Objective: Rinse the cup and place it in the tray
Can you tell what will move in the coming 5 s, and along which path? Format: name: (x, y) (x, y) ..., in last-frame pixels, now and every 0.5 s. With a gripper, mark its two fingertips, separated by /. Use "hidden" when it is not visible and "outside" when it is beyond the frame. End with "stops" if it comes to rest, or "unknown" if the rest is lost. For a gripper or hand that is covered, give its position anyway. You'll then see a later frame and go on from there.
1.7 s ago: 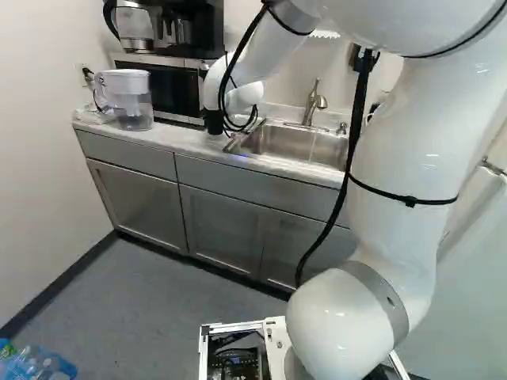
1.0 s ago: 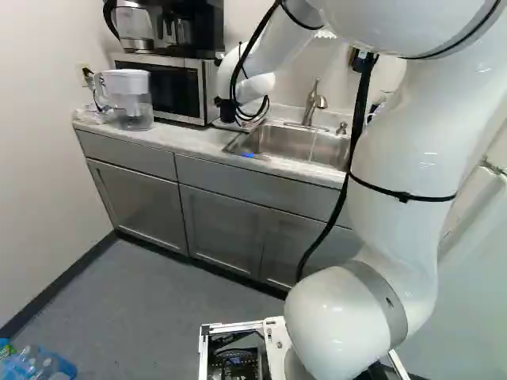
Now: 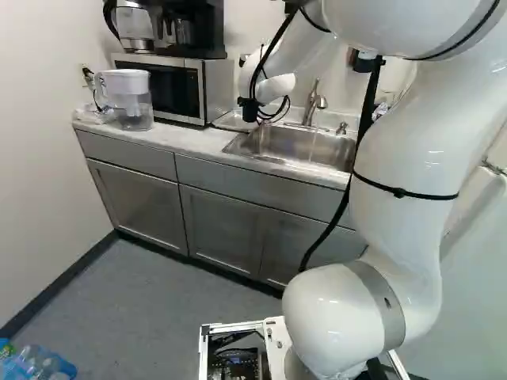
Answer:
black and white cup: (250, 101) (261, 101) (272, 103) (282, 106) (287, 115) (287, 122) (290, 126) (299, 129) (307, 131) (314, 131) (315, 131)
robot gripper: (240, 101)/(259, 103) (251, 101)/(270, 103) (262, 103)/(281, 105) (272, 106)/(291, 110) (278, 115)/(297, 119) (278, 122)/(297, 125) (280, 126)/(300, 130) (288, 129)/(308, 133) (296, 130)/(316, 134) (304, 131)/(324, 135) (305, 131)/(325, 135)

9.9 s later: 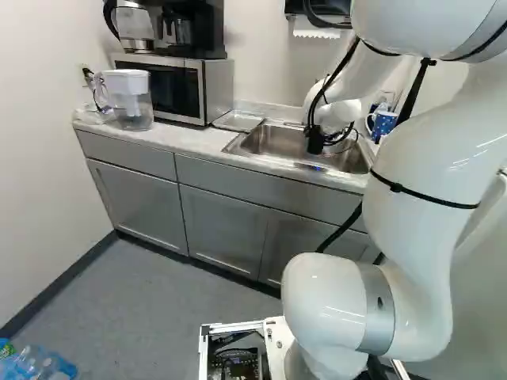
black and white cup: (317, 131) (317, 131) (317, 131) (317, 131) (317, 131) (317, 131) (317, 131) (314, 131) (306, 131) (297, 127) (292, 119)
robot gripper: (307, 131)/(326, 135) (307, 131)/(326, 135) (307, 131)/(326, 135) (307, 131)/(326, 135) (307, 131)/(326, 135) (307, 131)/(326, 135) (307, 131)/(326, 135) (304, 131)/(324, 135) (296, 130)/(316, 134) (287, 126)/(307, 130) (282, 118)/(302, 122)

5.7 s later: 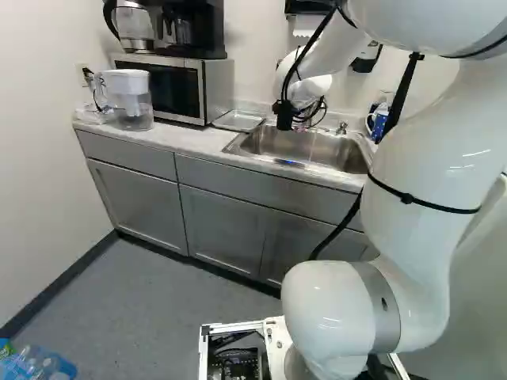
black and white cup: (285, 108) (286, 103) (288, 98) (288, 99) (288, 100) stops
robot gripper: (275, 108)/(295, 111) (276, 102)/(296, 105) (277, 97)/(297, 101) (277, 95)/(296, 102) (279, 92)/(296, 104) (280, 91)/(295, 106) (283, 90)/(294, 107) (285, 90)/(292, 109) (289, 90)/(290, 111) (292, 91)/(288, 111) (294, 93)/(286, 111)

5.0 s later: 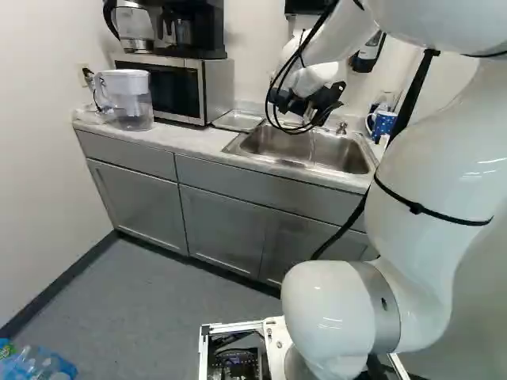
black and white cup: (290, 102) (290, 102) (290, 101) (290, 100) (289, 99) (289, 99) (289, 99) (288, 99) (288, 98) (286, 98) (276, 96)
robot gripper: (294, 93)/(286, 111) (292, 91)/(287, 111) (290, 90)/(289, 111) (286, 90)/(292, 110) (283, 90)/(294, 108) (281, 91)/(295, 106) (279, 92)/(296, 105) (278, 94)/(297, 103) (277, 96)/(297, 101) (275, 95)/(295, 100) (266, 94)/(286, 98)

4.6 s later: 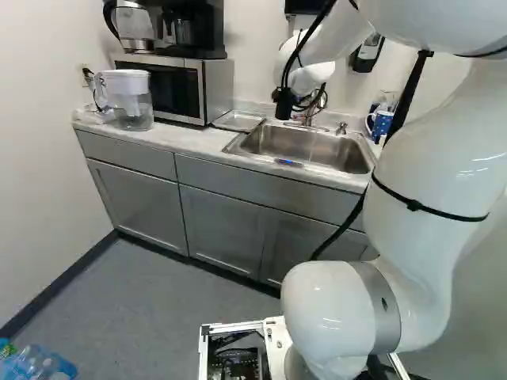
black and white cup: (285, 97) (274, 95) (263, 93) (252, 93) (248, 96) (245, 100) (243, 104) stops
robot gripper: (275, 95)/(295, 100) (264, 94)/(283, 98) (253, 92)/(272, 95) (243, 92)/(262, 95) (239, 96)/(258, 99) (236, 101)/(255, 103) (234, 104)/(253, 106) (231, 100)/(253, 103) (229, 96)/(253, 98) (229, 87)/(253, 89) (231, 79)/(255, 82)

